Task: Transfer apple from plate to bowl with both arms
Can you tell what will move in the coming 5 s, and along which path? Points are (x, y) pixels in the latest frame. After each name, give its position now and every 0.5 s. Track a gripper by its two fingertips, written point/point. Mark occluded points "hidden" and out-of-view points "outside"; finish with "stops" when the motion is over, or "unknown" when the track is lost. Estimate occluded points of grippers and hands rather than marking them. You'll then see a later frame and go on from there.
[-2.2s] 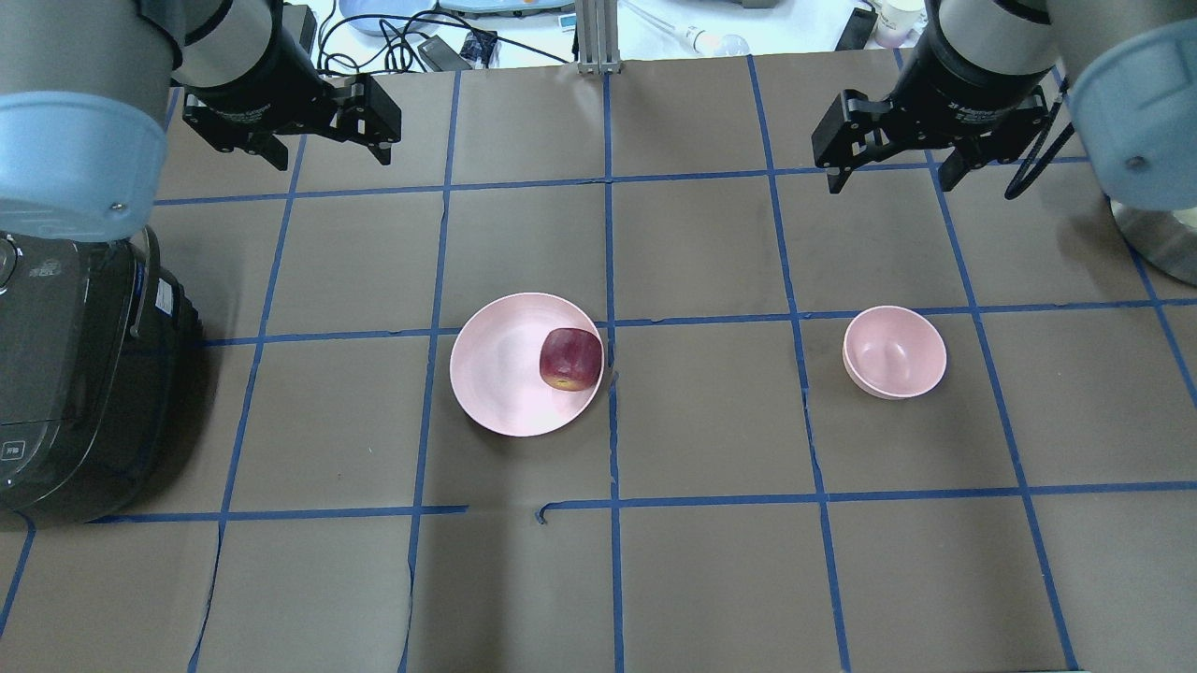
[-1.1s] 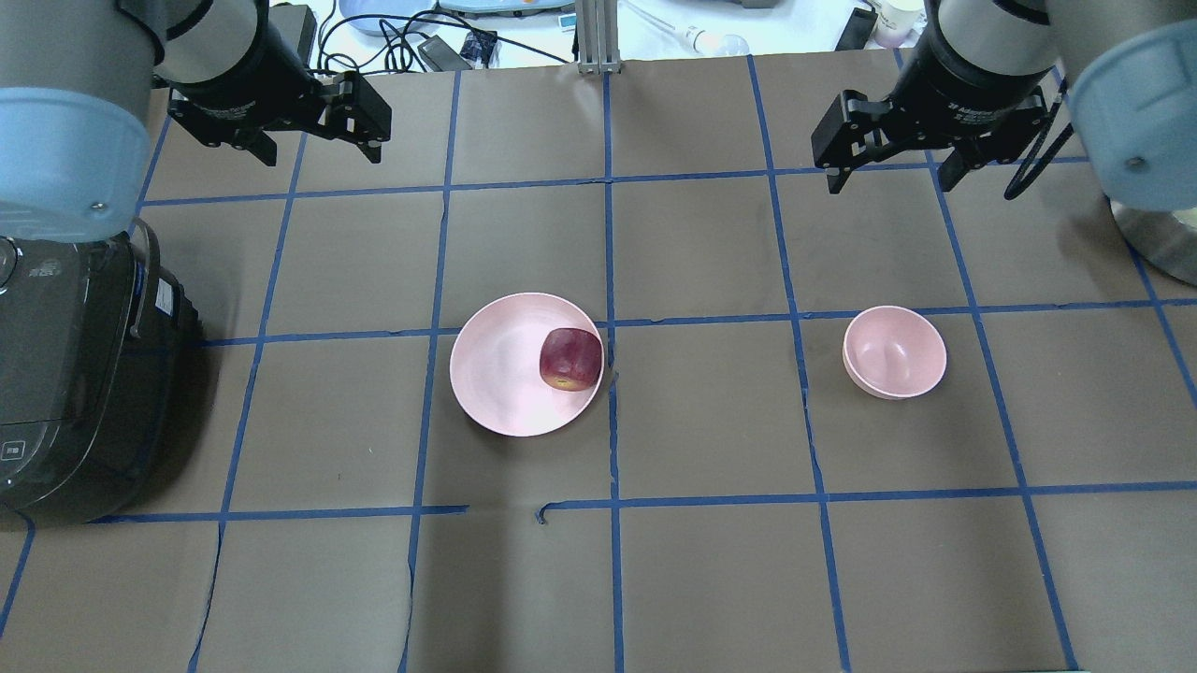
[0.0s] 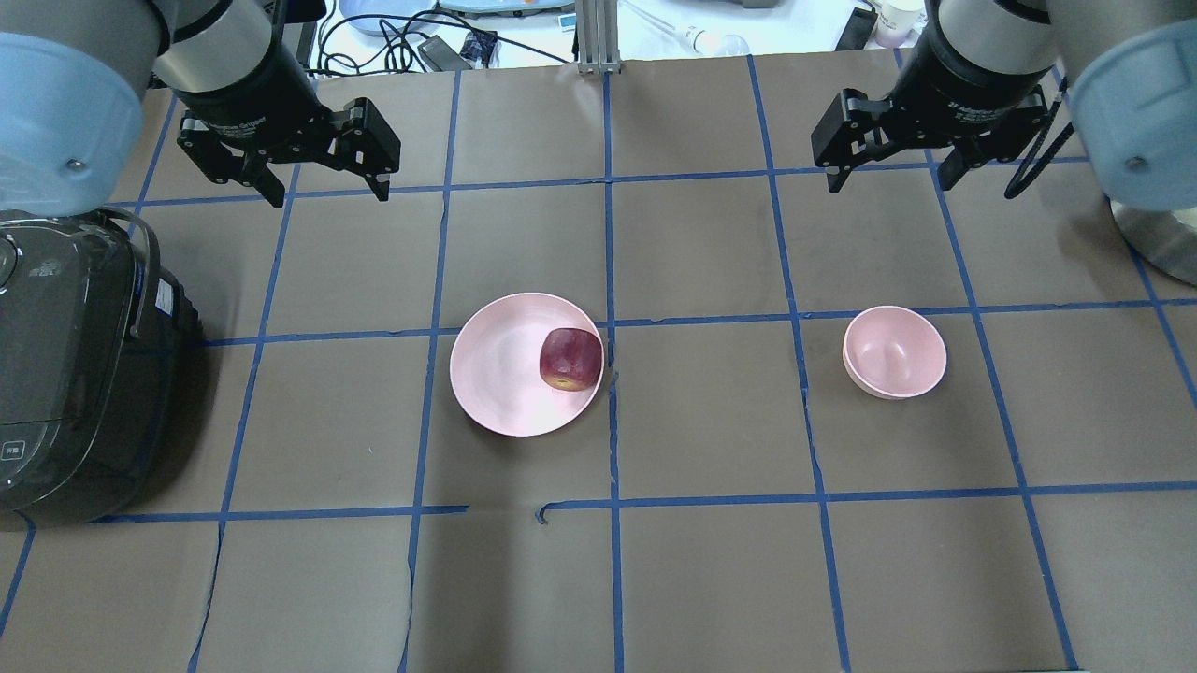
robot's left gripper: (286, 200)/(382, 193) (288, 201)/(383, 195) (292, 201)/(387, 195) (294, 202)/(388, 196) (294, 199)/(388, 192) (295, 199)/(389, 192) (295, 199)/(389, 192) (295, 199)/(389, 193) (296, 200)/(390, 194) (297, 202)/(391, 196) (321, 217)/(411, 212)

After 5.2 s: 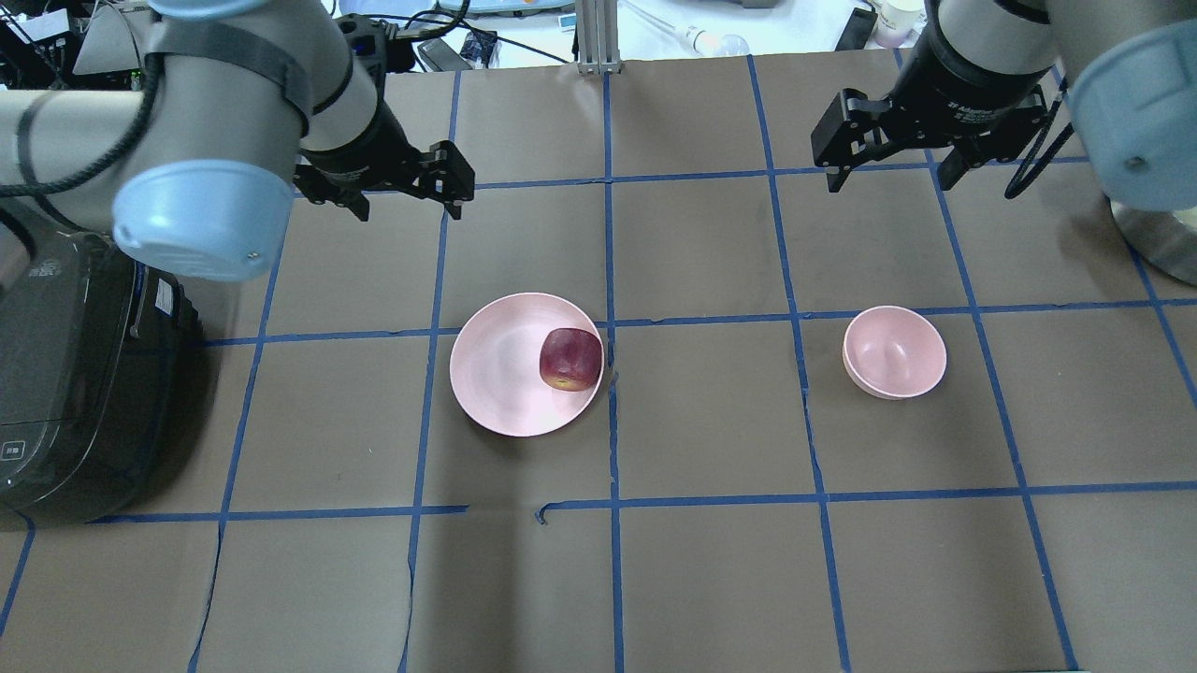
red apple: (570, 359) (570, 359) (570, 359) (570, 359) (570, 359) (570, 359) (570, 359) (570, 359) (570, 359) (570, 345) (566, 330)
robot's left gripper: (368, 215)/(453, 212) (465, 246)/(544, 241) (499, 277)/(574, 272) (503, 302)/(575, 299) (521, 323)/(590, 316) (540, 345)/(607, 338) (540, 354)/(606, 348) (540, 358)/(606, 352) (542, 359)/(602, 355) (545, 348)/(603, 343) (533, 318)/(594, 312)
robot's right gripper: (839, 180)/(940, 179) (838, 180)/(940, 179) (839, 179)/(940, 178) (838, 179)/(940, 179) (840, 177)/(941, 176) (839, 180)/(940, 179) (838, 183)/(938, 183) (838, 181)/(938, 180) (835, 199)/(932, 197) (805, 295)/(883, 294) (799, 358)/(864, 357)

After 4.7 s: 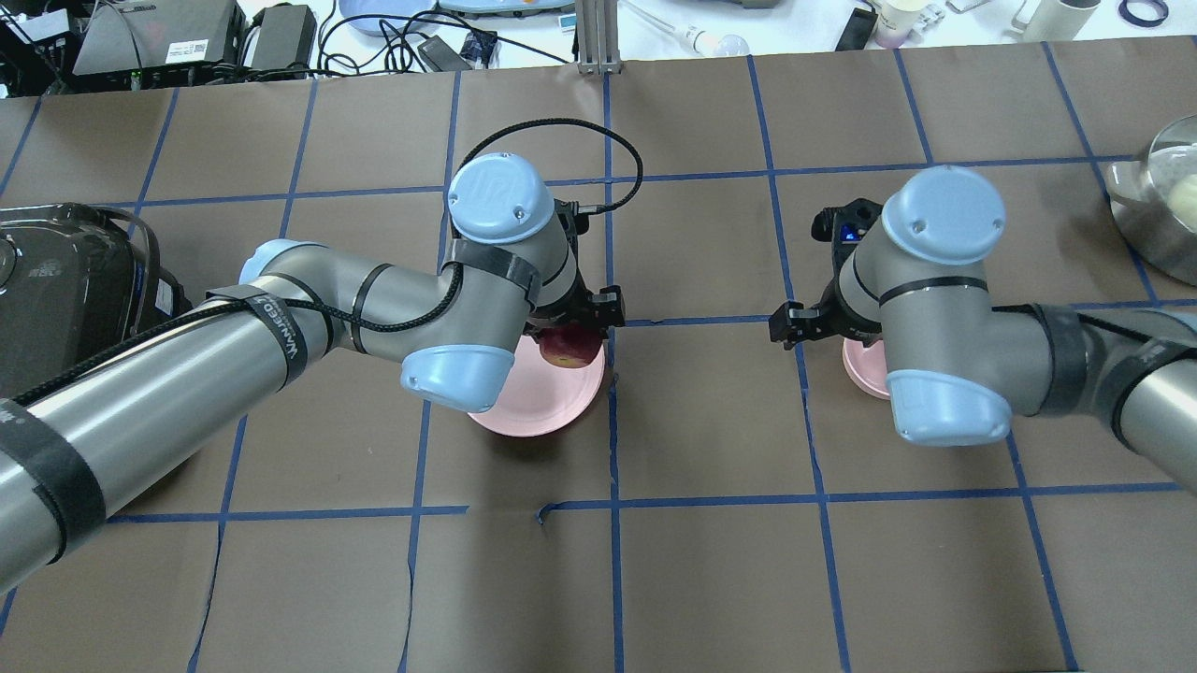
red apple: (570, 338) (560, 322) (538, 298) (520, 282) (499, 275) (495, 275) (494, 278) (494, 280) (494, 273) (525, 284) (599, 297)
small pink bowl: (894, 351) (891, 356) (884, 367) (891, 353) (855, 340) (783, 346) (738, 355) (729, 358) stops
robot's left gripper: (543, 336)/(602, 331) (525, 312)/(587, 306) (512, 298)/(575, 291) (495, 279)/(558, 269) (471, 271)/(536, 263) (466, 273)/(532, 265) (467, 275)/(533, 267) (466, 277)/(533, 268) (466, 272)/(532, 263) (507, 288)/(572, 273) (581, 279)/(645, 258)
robot's right gripper: (799, 327)/(872, 326) (804, 369)/(861, 368) (839, 372)/(852, 371) (849, 349)/(857, 349) (811, 333)/(818, 333) (720, 343)/(727, 343) (694, 359)/(701, 359) (672, 343)/(722, 338) (720, 242)/(798, 241) (825, 182)/(920, 186) (855, 160)/(958, 167)

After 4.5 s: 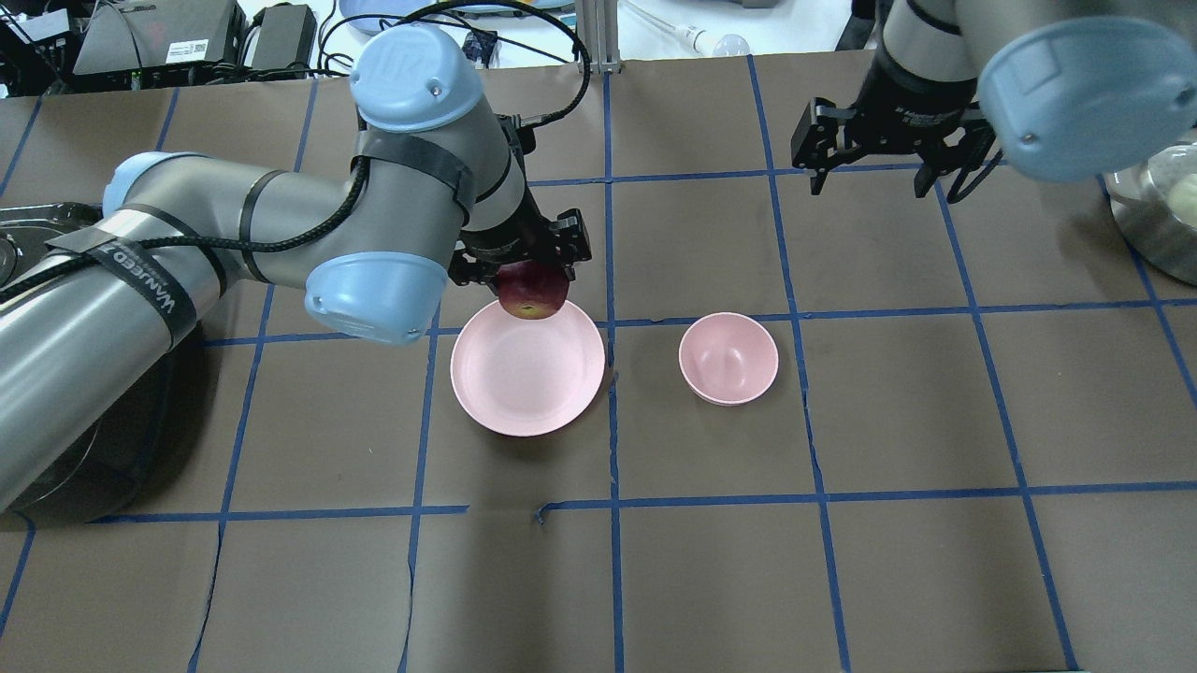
red apple: (531, 286) (606, 299) (677, 312) (704, 330) (721, 342) (725, 351) stops
robot's left gripper: (512, 287)/(577, 272) (590, 281)/(654, 259) (644, 316)/(706, 295) (672, 334)/(733, 313) (689, 344)/(748, 323) (694, 350)/(753, 330) (703, 353)/(772, 331) (691, 335)/(763, 315) (610, 315)/(686, 300) (464, 269)/(547, 254) (322, 203)/(413, 184)
robot's right gripper: (831, 178)/(927, 182) (856, 159)/(958, 166) (853, 163)/(956, 170) stops

